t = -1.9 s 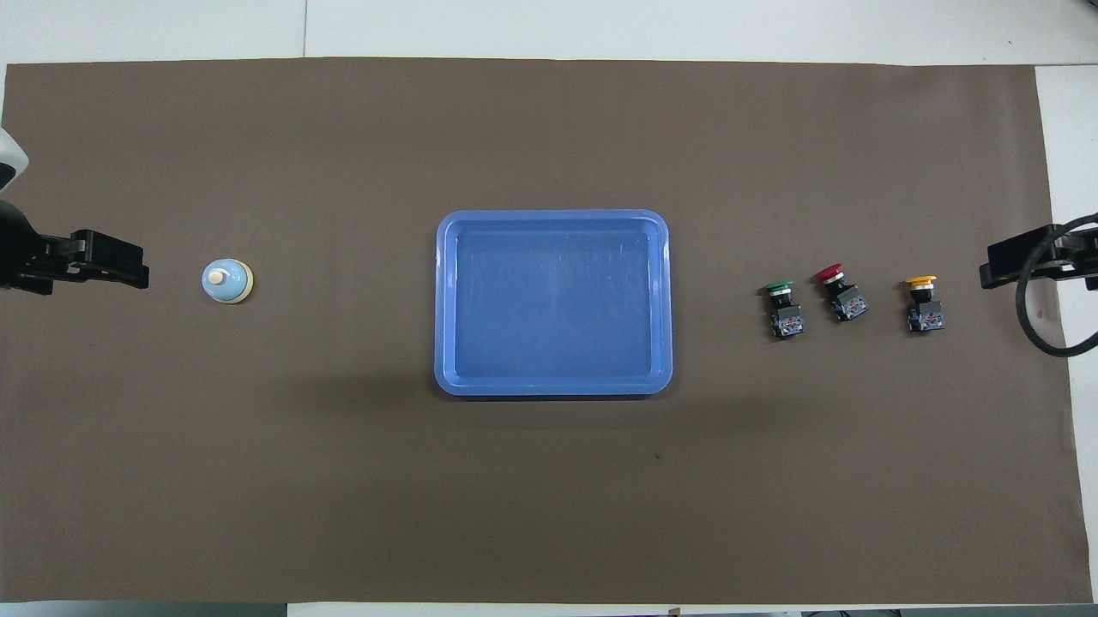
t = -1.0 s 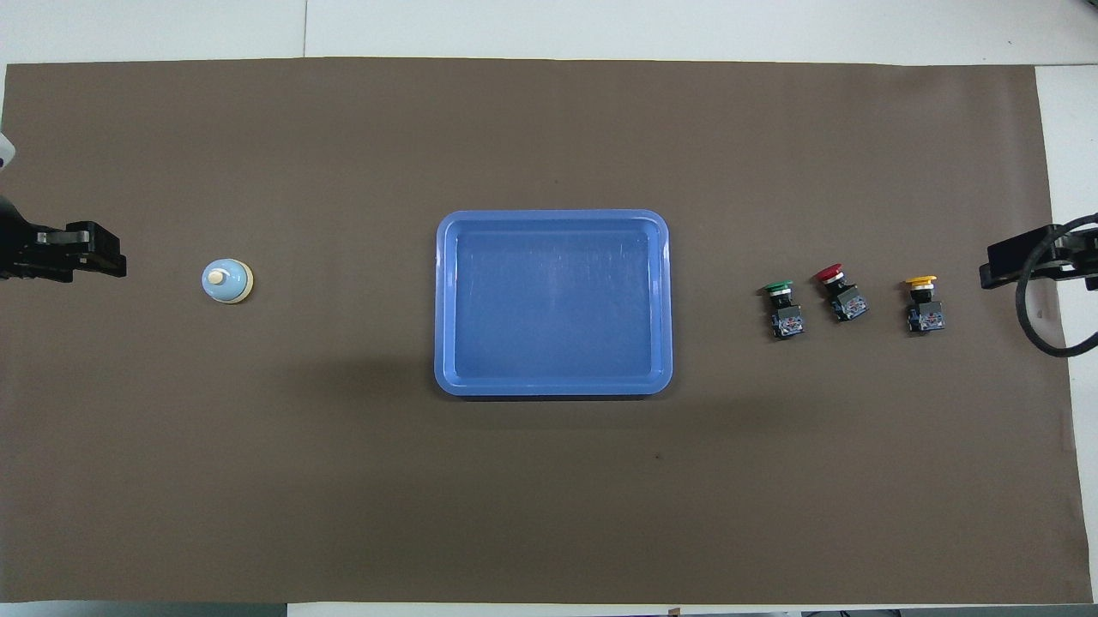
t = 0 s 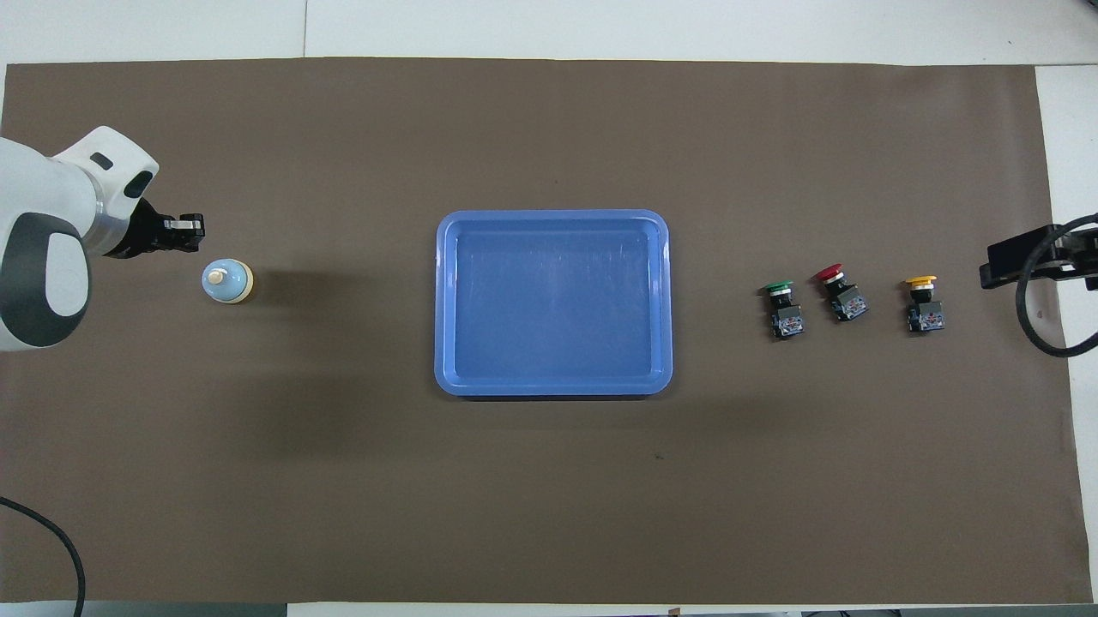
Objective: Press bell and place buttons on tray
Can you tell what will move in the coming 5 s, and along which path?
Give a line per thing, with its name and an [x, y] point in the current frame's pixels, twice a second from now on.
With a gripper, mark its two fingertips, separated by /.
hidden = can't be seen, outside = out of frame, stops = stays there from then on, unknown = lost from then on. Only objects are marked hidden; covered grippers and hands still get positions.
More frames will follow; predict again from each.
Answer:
robot's left gripper: [186, 238]/[186, 238] [208, 258]/[208, 258] [210, 257]/[209, 258] [194, 255]/[163, 259] [157, 288]/[74, 298] [160, 307]/[71, 314] [158, 309]/[70, 315] stops
robot's right gripper: [1092, 276]/[992, 275] [1092, 276]/[992, 275] [1092, 276]/[992, 275] [1092, 276]/[992, 275] [1092, 276]/[992, 275] outside/[1021, 275] outside/[1023, 247] [1017, 254]/[946, 249] [982, 277]/[919, 283] [969, 289]/[911, 299] [947, 297]/[907, 304]

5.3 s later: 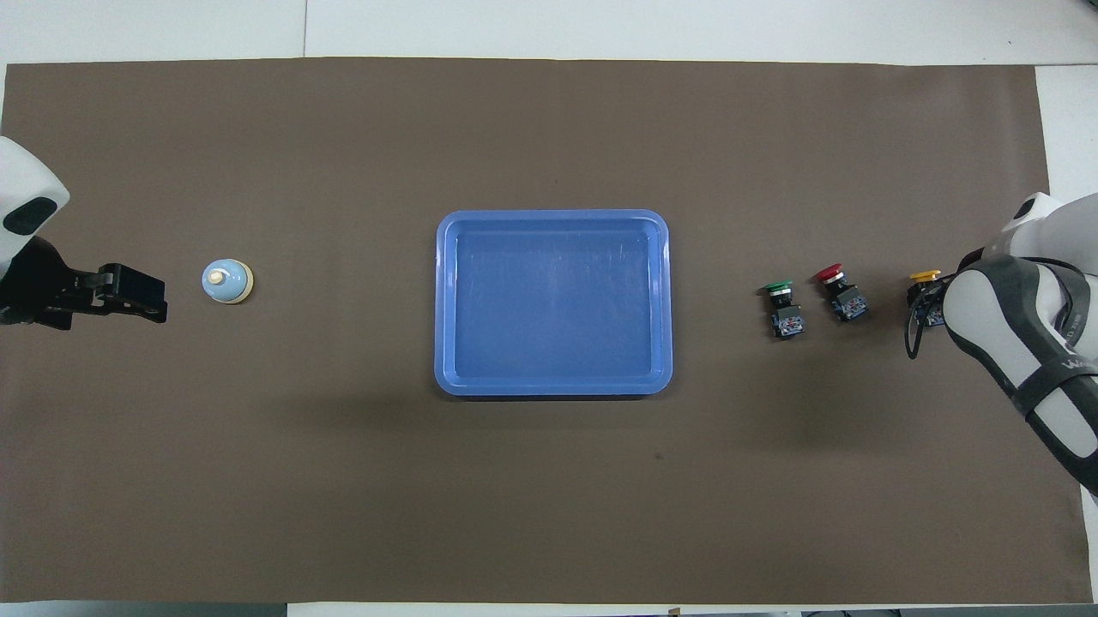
yellow push button: [928, 300] hidden hidden hidden [604, 271] stops
red push button: [841, 293] hidden hidden [841, 293] [841, 293] [841, 293] hidden hidden [840, 294] [837, 285] [835, 257]
robot's right gripper: [941, 294]/[915, 299] [906, 238]/[874, 237] [675, 250]/[644, 245] [623, 264]/[596, 261] [665, 259]/[602, 251] [853, 216]/[786, 222] [879, 247]/[823, 271] [864, 276]/[813, 302] [851, 283]/[812, 302] [851, 281]/[829, 291] [835, 251]/[808, 255]

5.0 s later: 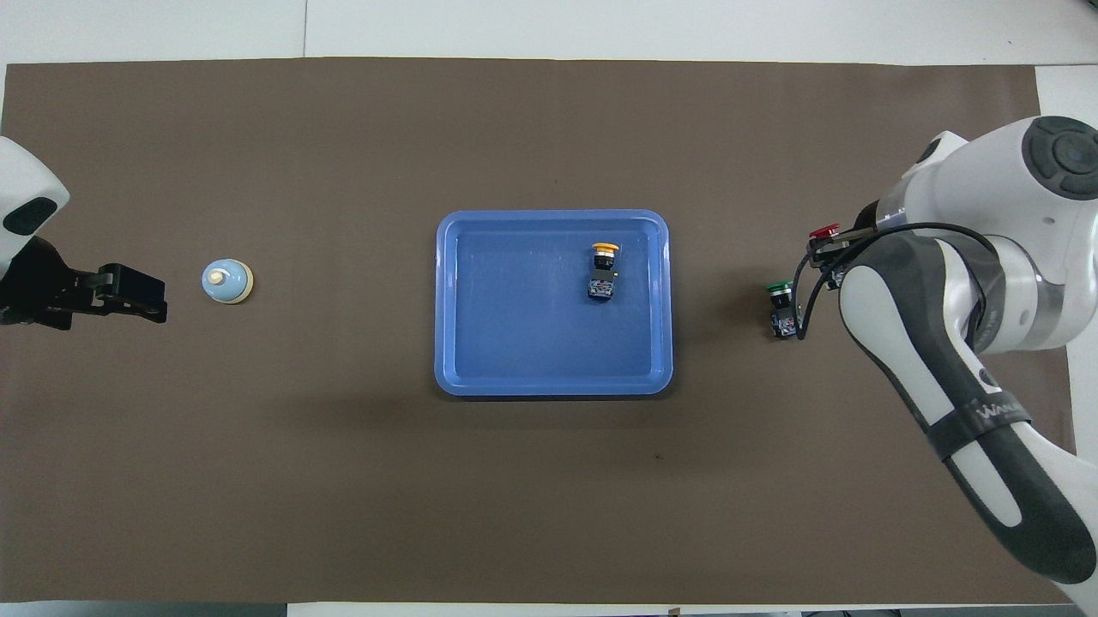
red push button: [835, 257] hidden hidden hidden hidden hidden [540, 293] stops
robot's right gripper: [844, 252]/[816, 257] [714, 238]/[684, 237] [564, 262]/[536, 258] [550, 277]/[524, 272] [560, 285]/[534, 281] [577, 293]/[527, 284] [695, 231]/[630, 231] [829, 205]/[760, 210] [832, 212]/[770, 231] [811, 239]/[753, 257] [802, 270]/[747, 287]

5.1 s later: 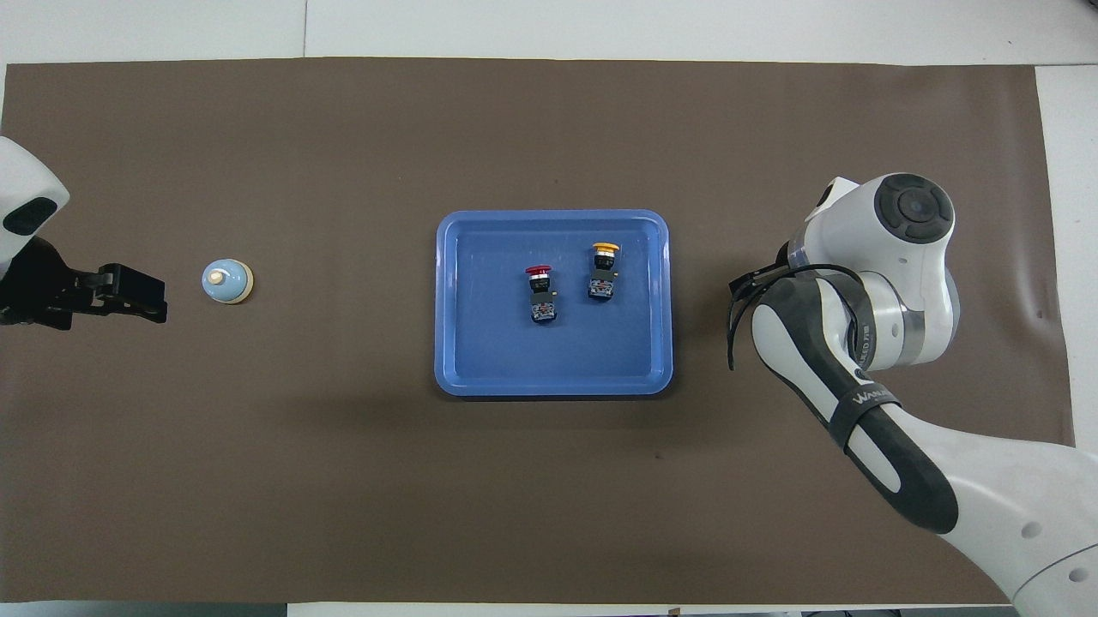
robot's right gripper: [799, 272]/[744, 289] [786, 286]/[750, 293] [786, 277]/[760, 281] [720, 243]/[691, 242] [614, 252]/[586, 248] [591, 281]/[563, 277] [594, 300]/[568, 296] [598, 311]/[552, 305] [620, 292]/[555, 281] [773, 241]/[697, 226] [990, 250]/[900, 241]

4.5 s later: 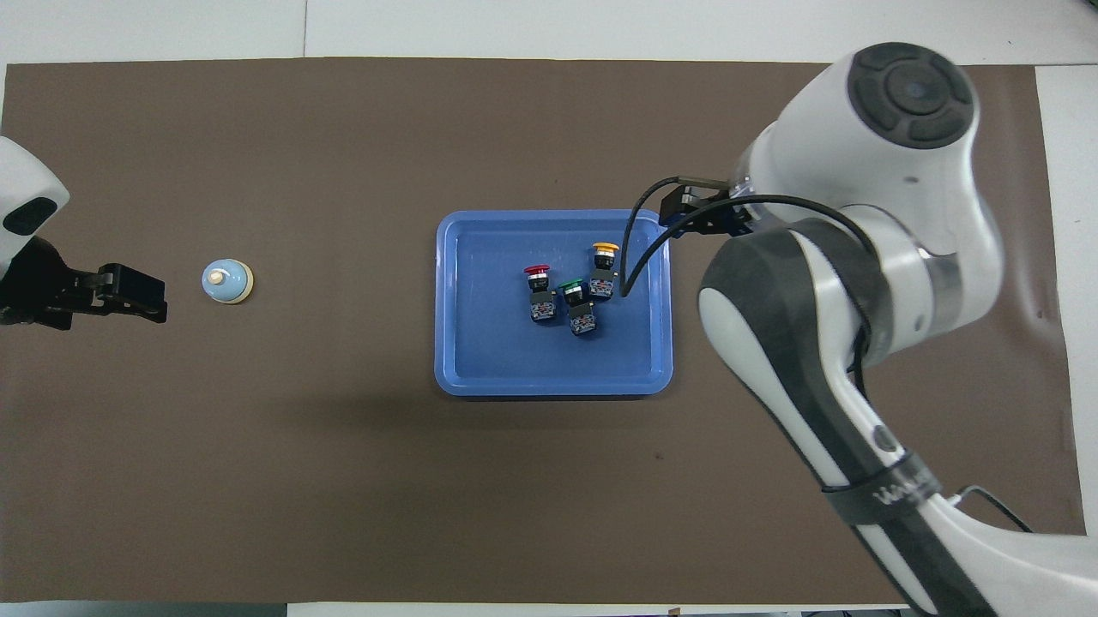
robot's left gripper: [151, 308]/[63, 316] [151, 308]/[63, 316] [151, 308]/[63, 316] [151, 308]/[63, 316] [151, 308]/[63, 316] [151, 308]/[63, 316] [151, 308]/[63, 316] [151, 308]/[63, 316] [151, 308]/[63, 316] [151, 308]/[63, 316] [146, 282]/[108, 288]
robot's right gripper: [765, 242]/[689, 227] [986, 248]/[896, 239] [1078, 262]/[987, 258] [1082, 263]/[992, 259] [1083, 263]/[991, 260] [1085, 262]/[991, 262] [1057, 263]/[963, 267] stops

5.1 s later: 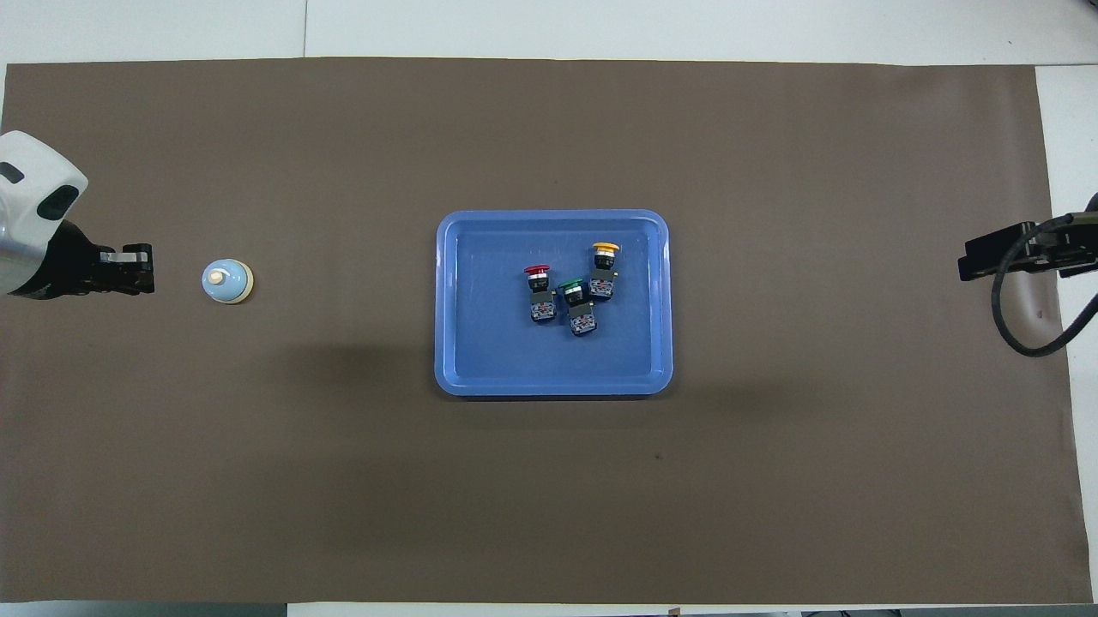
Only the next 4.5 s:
robot's left gripper: [145, 279]/[123, 282] [180, 258]/[179, 258] [198, 266]/[197, 266] [212, 275]/[211, 276] [168, 267]/[162, 268] [132, 313]/[65, 324] [179, 310]/[96, 319] [165, 308]/[82, 321] [168, 306]/[84, 318] [162, 303]/[75, 315]

